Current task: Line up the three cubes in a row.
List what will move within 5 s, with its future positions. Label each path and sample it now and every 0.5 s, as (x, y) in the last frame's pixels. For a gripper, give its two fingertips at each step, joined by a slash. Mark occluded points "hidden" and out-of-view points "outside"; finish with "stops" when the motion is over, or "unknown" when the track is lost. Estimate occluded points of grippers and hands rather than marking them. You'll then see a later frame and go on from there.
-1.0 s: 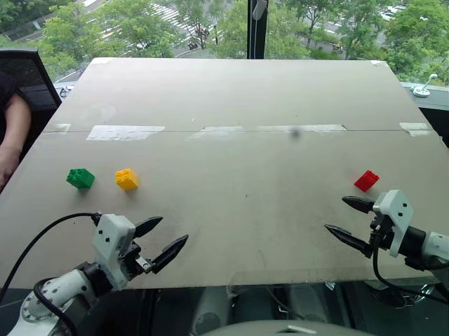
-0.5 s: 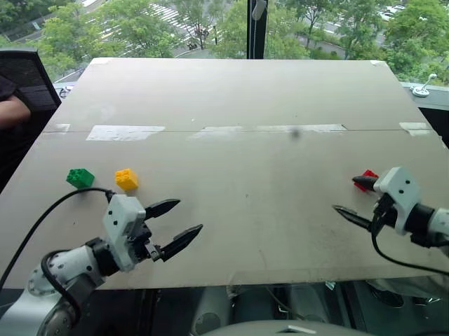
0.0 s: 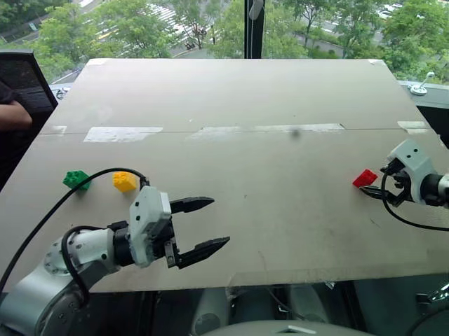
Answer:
red cube: (366, 181) (365, 181) (328, 175) (291, 169) (283, 168) (283, 168) (283, 168) (283, 168) (283, 168) (284, 168) (287, 169)
green cube: (77, 180) (77, 180) (77, 180) (77, 180) (77, 180) (79, 179) (80, 178) (78, 179) (78, 179) (85, 171) (137, 141)
left gripper: (215, 200)/(230, 238) (216, 200)/(232, 237) (211, 202)/(228, 238) (205, 204)/(225, 239) (201, 207)/(220, 241) (165, 203)/(192, 226) (91, 183)/(134, 180) (34, 170)/(81, 167) (53, 165)/(92, 179) (81, 164)/(100, 168) (144, 135)/(155, 144)
right gripper: (380, 169)/(358, 188) (366, 174)/(354, 185) (330, 167)/(320, 181) (293, 161)/(287, 177) (283, 160)/(279, 178) (279, 146)/(279, 173) (277, 141)/(271, 181) (276, 148)/(269, 188) (276, 153)/(271, 196) (280, 152)/(273, 195) (294, 155)/(283, 193)

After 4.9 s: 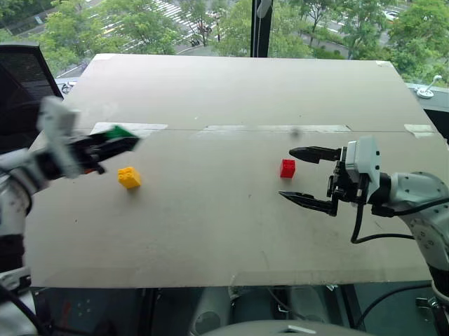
green cube: (119, 137) (208, 156) (245, 165) (246, 166) (244, 167) (247, 167) stops
yellow cube: (129, 177) (126, 179) (126, 179) (126, 179) (123, 182) (128, 179) (131, 176) (129, 175) (175, 164) (203, 163) (213, 169)
left gripper: (126, 132)/(140, 139) (212, 149)/(219, 162) (249, 157)/(251, 175) (250, 156)/(252, 177) (218, 142)/(225, 163) (148, 149)/(172, 158) (118, 168)/(145, 169) (120, 171)/(138, 170) (176, 158)/(184, 165) (205, 154)/(209, 169) (213, 158)/(216, 175)
right gripper: (288, 152)/(279, 192) (316, 167)/(303, 200) (333, 176)/(319, 208) (334, 179)/(319, 211) (326, 179)/(311, 213) (309, 178)/(299, 217) (303, 175)/(297, 215) (305, 177)/(299, 216) (312, 179)/(303, 216) (316, 178)/(303, 216) (320, 178)/(305, 214)

